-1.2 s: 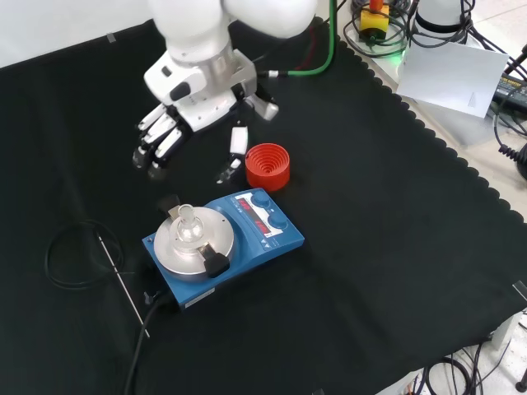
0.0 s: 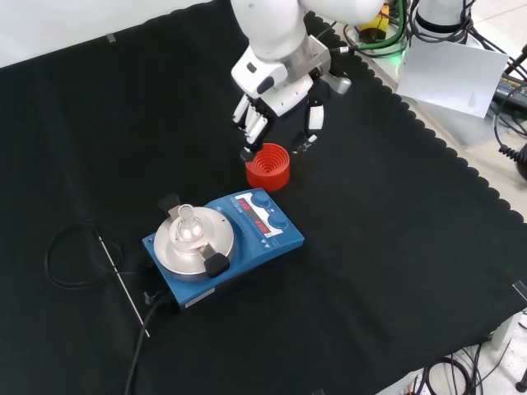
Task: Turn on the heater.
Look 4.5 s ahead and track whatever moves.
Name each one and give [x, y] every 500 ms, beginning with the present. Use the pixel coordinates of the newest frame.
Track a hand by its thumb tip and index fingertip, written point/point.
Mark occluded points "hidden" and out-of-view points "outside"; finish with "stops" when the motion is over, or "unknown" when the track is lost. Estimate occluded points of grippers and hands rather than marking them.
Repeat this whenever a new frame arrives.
white and black robot hand: [296, 150]/[246, 156] [302, 163]/[256, 174] [307, 174]/[266, 189] [308, 179]/[272, 196] [310, 182]/[275, 207] [310, 184]/[275, 211] [311, 187]/[276, 214] stops

